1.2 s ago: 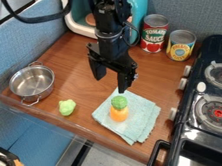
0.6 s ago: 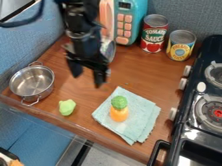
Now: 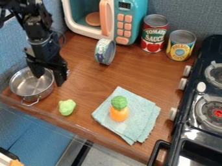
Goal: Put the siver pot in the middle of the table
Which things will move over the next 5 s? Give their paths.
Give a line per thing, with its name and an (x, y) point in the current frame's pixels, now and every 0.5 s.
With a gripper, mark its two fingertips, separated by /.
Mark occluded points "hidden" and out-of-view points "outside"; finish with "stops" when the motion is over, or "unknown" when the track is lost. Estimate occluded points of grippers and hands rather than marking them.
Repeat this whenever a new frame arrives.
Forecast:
silver pot: (32, 84) (34, 81) (47, 68) (60, 56) (88, 47) (138, 44) (149, 47) (151, 51) (147, 53) (137, 66) (138, 69)
black robot gripper: (38, 78)/(59, 86) (40, 84)/(59, 91) (56, 70)/(70, 75) (73, 56)/(80, 59) (102, 48)/(106, 50) (151, 50)/(155, 53) (163, 53)/(166, 56) (165, 56)/(168, 59) (160, 56)/(164, 59) (150, 72)/(154, 74) (152, 68)/(164, 73)

